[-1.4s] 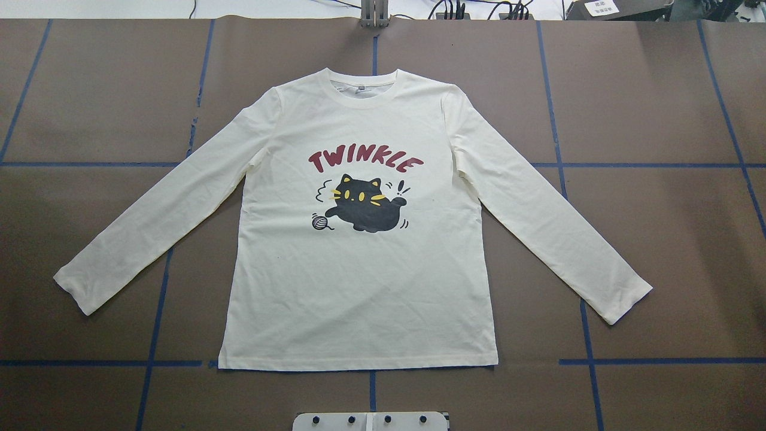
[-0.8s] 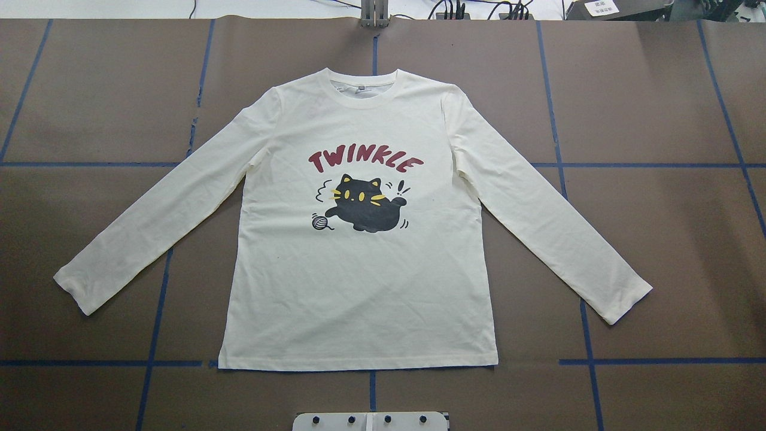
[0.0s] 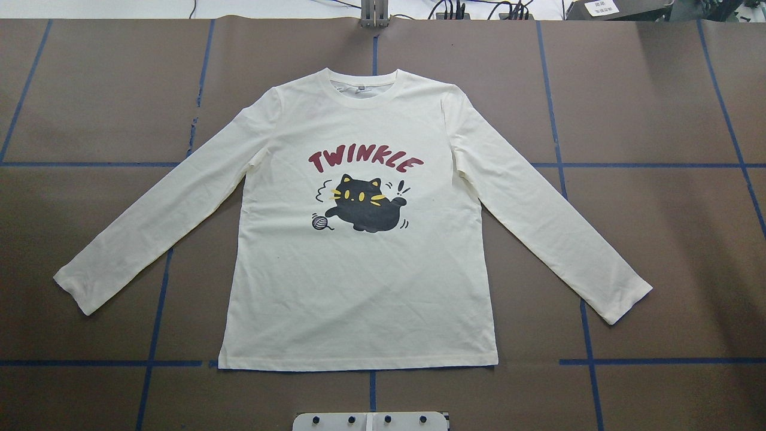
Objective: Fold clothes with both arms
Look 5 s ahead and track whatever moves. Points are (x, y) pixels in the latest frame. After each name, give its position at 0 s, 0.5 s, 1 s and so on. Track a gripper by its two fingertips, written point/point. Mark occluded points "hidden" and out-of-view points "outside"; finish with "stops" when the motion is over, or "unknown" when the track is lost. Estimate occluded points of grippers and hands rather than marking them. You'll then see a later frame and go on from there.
robot's right gripper: outside outside (670, 175)/(709, 177) (634, 235)/(663, 240) (630, 267)/(655, 271) (637, 281)/(660, 284) (635, 286)/(656, 288) (636, 288)/(656, 291) (639, 288)/(651, 290) (640, 281)/(640, 282) (639, 244)/(640, 244)

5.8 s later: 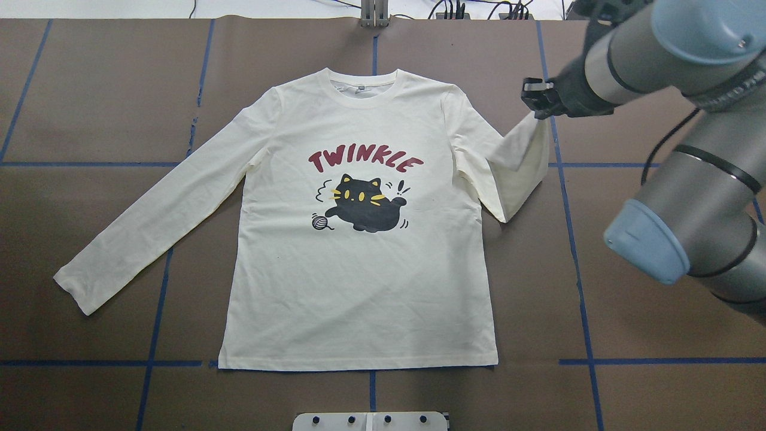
robot's left gripper: outside outside outside outside outside outside outside outside/(21, 167) (49, 217)/(84, 243) (65, 272)/(97, 301) (69, 289)/(96, 315)
robot's right gripper: (501, 87)/(501, 87) (382, 54)/(382, 54) (304, 106)/(304, 106) (272, 111)/(274, 111) (245, 97)/(272, 103) (265, 44)/(315, 55) (374, 24)/(426, 27) (510, 36)/(559, 29) (622, 74)/(668, 62) (657, 91)/(704, 79) (660, 94)/(708, 82)

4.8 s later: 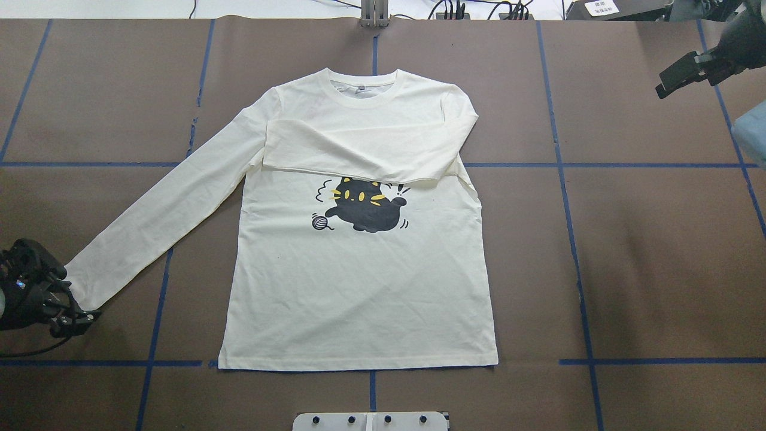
white long-sleeved shirt with cat print: (333, 223) (333, 223) (333, 223) (333, 223) (335, 223) (338, 221) (346, 219) (353, 220) (359, 223) stops
robot's left gripper: (68, 286)/(97, 314) (70, 290)/(94, 312) (70, 291)/(93, 313) (77, 294)/(91, 308) (85, 281)/(86, 281) (92, 217)/(92, 217) (161, 105)/(162, 105) (276, 36)/(277, 37) (393, 87)/(394, 87) (438, 140)/(440, 141) (447, 129)/(479, 140)
robot's right gripper: (660, 94)/(708, 81) (661, 94)/(708, 82) (661, 94)/(709, 82) (661, 94)/(709, 82) (661, 94)/(709, 82) (661, 94)/(709, 82) (662, 93)/(710, 82) (666, 90)/(714, 78) (691, 91)/(740, 78) (701, 95)/(750, 83) (698, 93)/(746, 80)

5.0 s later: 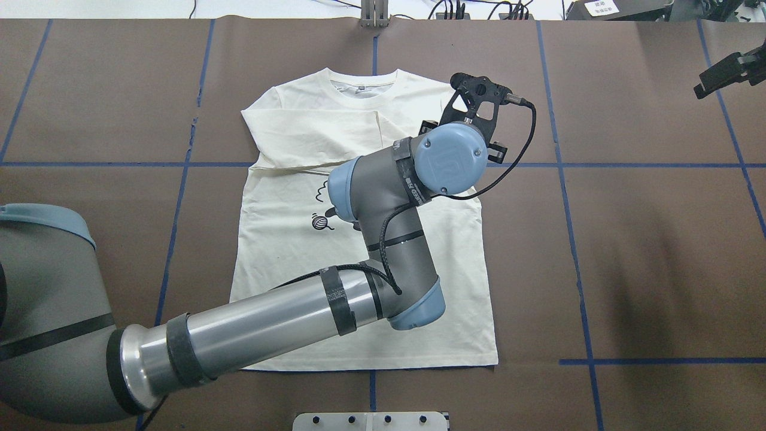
robot's left gripper: (448, 130)/(478, 141) (391, 99)/(433, 115) (286, 68)/(326, 89) (189, 50)/(227, 77) (156, 51)/(191, 80) stops
robot's right gripper: (698, 93)/(747, 80) (647, 94)/(689, 76) (544, 104)/(586, 83) (456, 130)/(499, 111) (399, 149)/(434, 131) (387, 161)/(413, 145) (379, 166)/(403, 151) (383, 170)/(404, 157) (388, 172)/(407, 161) (400, 157)/(400, 157) (423, 119)/(423, 119)

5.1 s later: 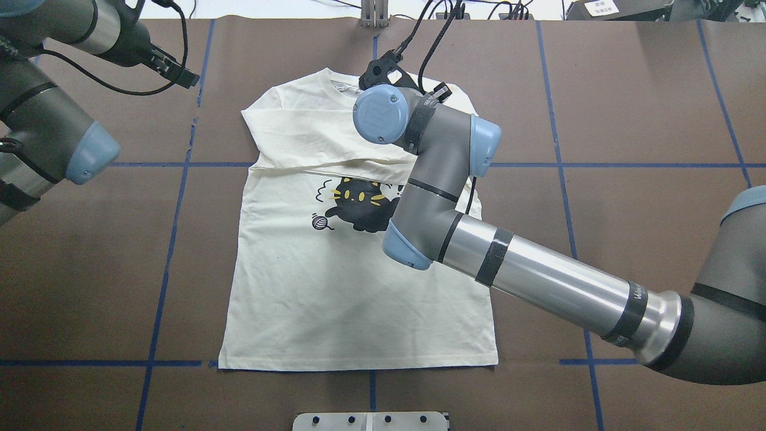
robot's left gripper: (159, 53)/(195, 80) (160, 53)/(196, 80) (161, 54)/(198, 79) (175, 107)/(216, 123) (209, 212)/(253, 217) (207, 306)/(248, 302) (210, 347)/(240, 341) (214, 354)/(238, 348) (216, 358)/(240, 353) (232, 357)/(233, 357) (235, 356)/(236, 355)
robot's right gripper: (431, 110)/(431, 110) (440, 103)/(445, 98) (412, 107)/(447, 87) (423, 152)/(467, 144) (444, 247)/(490, 255) (462, 308)/(505, 321) (467, 311)/(509, 326) (468, 311)/(510, 326) (469, 311)/(511, 327) (468, 312)/(511, 327) (471, 320)/(511, 336)

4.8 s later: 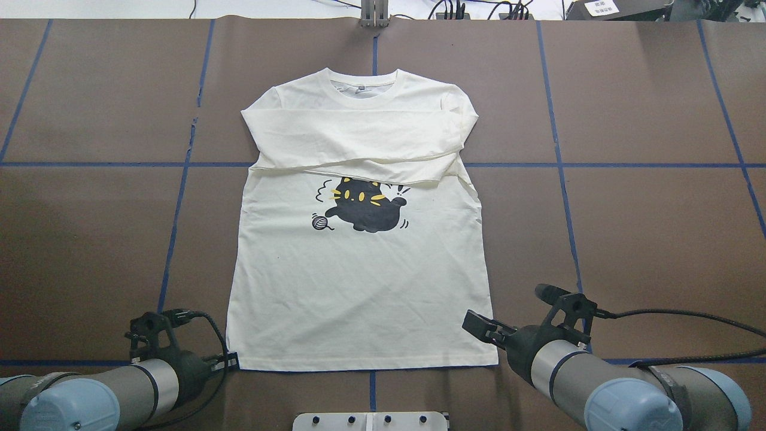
white long-sleeved shirt with cat print: (360, 223) (361, 223) (361, 223) (361, 223) (361, 245) (360, 274) (355, 242) (351, 212) stops
robot's left gripper: (233, 356)/(234, 356) (240, 356)/(241, 355) (241, 356)/(242, 356) (242, 356)/(244, 356) (245, 363)/(246, 363) (206, 391)/(208, 391) (207, 275)/(209, 275) (201, 165)/(202, 165) (224, 146)/(225, 146) (229, 150)/(231, 150) (226, 153)/(237, 154)
robot's right gripper: (469, 315)/(511, 330) (479, 335)/(512, 351) (480, 351)/(507, 365) (491, 361)/(492, 362) (499, 353)/(500, 354) (535, 362)/(536, 363) (508, 264)/(509, 265) (492, 149)/(493, 150) (458, 125)/(458, 126) (456, 134)/(457, 134) (455, 137)/(465, 141)

